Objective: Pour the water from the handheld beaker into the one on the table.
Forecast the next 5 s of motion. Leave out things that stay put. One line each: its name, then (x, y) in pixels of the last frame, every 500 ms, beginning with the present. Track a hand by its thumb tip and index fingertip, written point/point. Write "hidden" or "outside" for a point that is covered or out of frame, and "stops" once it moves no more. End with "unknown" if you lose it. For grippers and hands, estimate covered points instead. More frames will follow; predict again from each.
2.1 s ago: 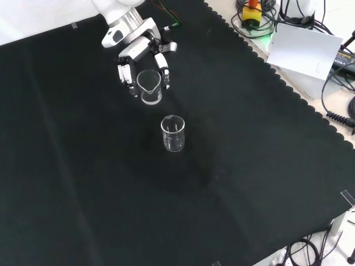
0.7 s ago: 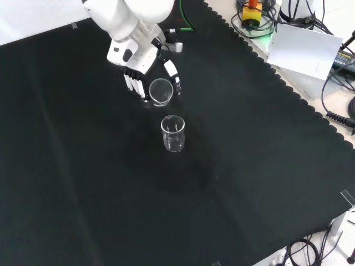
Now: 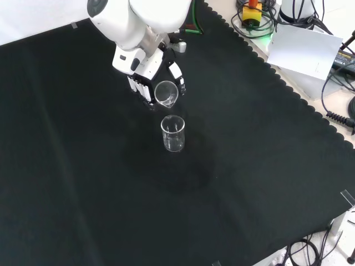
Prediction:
clear glass beaker: (166, 94) (167, 96) (169, 98) (171, 100) (172, 101) (172, 102) (172, 102) (172, 102) stops
five-fingered robot hand: (183, 94)/(152, 106) (184, 95)/(153, 108) (185, 96)/(155, 110) (187, 97)/(156, 113) (188, 98)/(157, 114) (188, 99)/(157, 114) (188, 99)/(157, 115) stops

